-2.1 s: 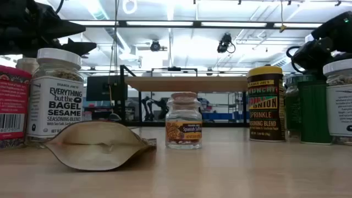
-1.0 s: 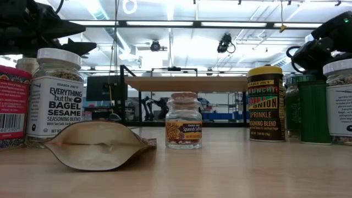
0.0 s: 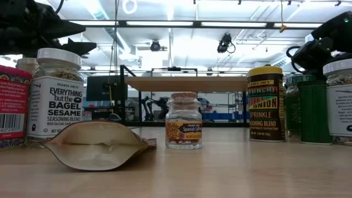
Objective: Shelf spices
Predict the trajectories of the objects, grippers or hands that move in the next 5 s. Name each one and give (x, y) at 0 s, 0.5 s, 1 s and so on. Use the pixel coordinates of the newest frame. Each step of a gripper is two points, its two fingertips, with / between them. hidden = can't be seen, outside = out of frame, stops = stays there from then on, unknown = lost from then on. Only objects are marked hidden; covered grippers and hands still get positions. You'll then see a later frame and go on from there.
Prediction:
robot's right gripper: (284, 104)/(279, 106) (284, 104)/(279, 106) (284, 104)/(279, 106) (284, 104)/(279, 106) (271, 77)/(269, 83) (262, 42)/(259, 48) (251, 31)/(251, 33) (256, 27)/(258, 29) (269, 42)/(270, 50) (263, 68)/(265, 72) (258, 84)/(262, 86)

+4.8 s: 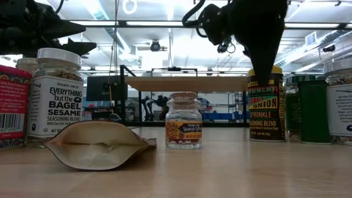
white-lidded bagel seasoning jar: (343, 102) (348, 102) (350, 102) (350, 102) (350, 102) (350, 102) (350, 102) (350, 102) (313, 80) (267, 53) (221, 26)
yellow-lidded chili onion canister: (266, 104) (282, 104) (288, 103) (288, 103) (288, 103) (288, 103) (288, 103) (288, 103) (282, 104) (275, 104) (268, 105)
green rectangular spice tin: (315, 112) (323, 112) (326, 112) (326, 112) (326, 112) (326, 112) (326, 112) (326, 112) (324, 112) (321, 112) (317, 112)
robot's right gripper: (263, 85)/(265, 87) (260, 82)/(260, 82) (261, 40)/(263, 43) outside outside outside outside outside/(347, 95) outside (296, 3)/(298, 19) (216, 19)/(226, 27)

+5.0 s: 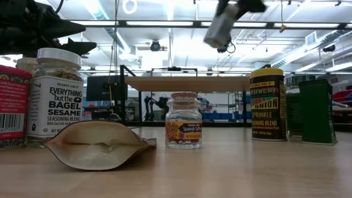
white-lidded bagel seasoning jar: (221, 26) (214, 39) (207, 52) (201, 63) (200, 63) stops
robot's right gripper: (216, 19)/(226, 27) (188, 48)/(199, 54) (194, 57)/(207, 61) (194, 57)/(207, 62) (194, 57)/(207, 61) (192, 57)/(206, 61) (190, 56)/(209, 62) (190, 50)/(208, 58) (213, 29)/(230, 29) (250, 37)/(269, 45) (213, 24)/(226, 31)

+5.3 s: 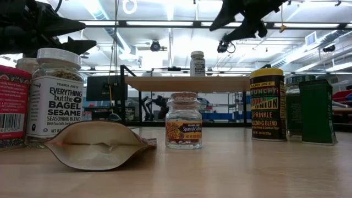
robot's right gripper: (210, 32)/(225, 41) (208, 62)/(225, 64) (202, 66)/(217, 69) (206, 69)/(222, 71) (204, 69)/(219, 72) (210, 71)/(224, 73) (242, 50)/(253, 67) (290, 60)/(302, 75) (302, 77)/(312, 88) (298, 102)/(304, 107) (304, 104)/(308, 107)

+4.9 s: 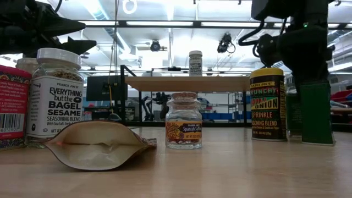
green-lidded glass spice jar: (300, 107) (296, 100) (262, 81) (228, 63) (210, 61) (212, 63) stops
robot's right gripper: (304, 104)/(309, 107) (297, 92)/(303, 96) (250, 36)/(260, 43) (216, 54)/(227, 57) (205, 62)/(217, 64) (206, 64)/(219, 66) (206, 64)/(219, 66) (206, 64)/(220, 66) (203, 64)/(222, 67) (209, 43)/(227, 48) (230, 9)/(246, 9)

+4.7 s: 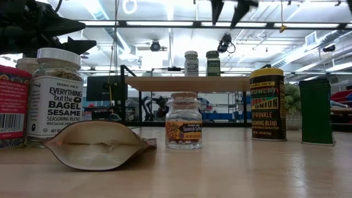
yellow-lidded chili onion canister: (268, 105) (268, 105) (268, 105) (268, 105) (268, 105) (267, 105) (270, 105) (263, 75) (247, 55) (236, 57) (234, 62)
robot's right gripper: (214, 24)/(231, 28) (257, 24)/(275, 28) (285, 36)/(303, 51) (289, 49)/(305, 63) (263, 53)/(275, 71) (272, 85)/(280, 95) (258, 85)/(266, 91) (264, 65)/(269, 71) (233, 33)/(238, 37) (229, 48)/(233, 52) (233, 57)/(233, 61)

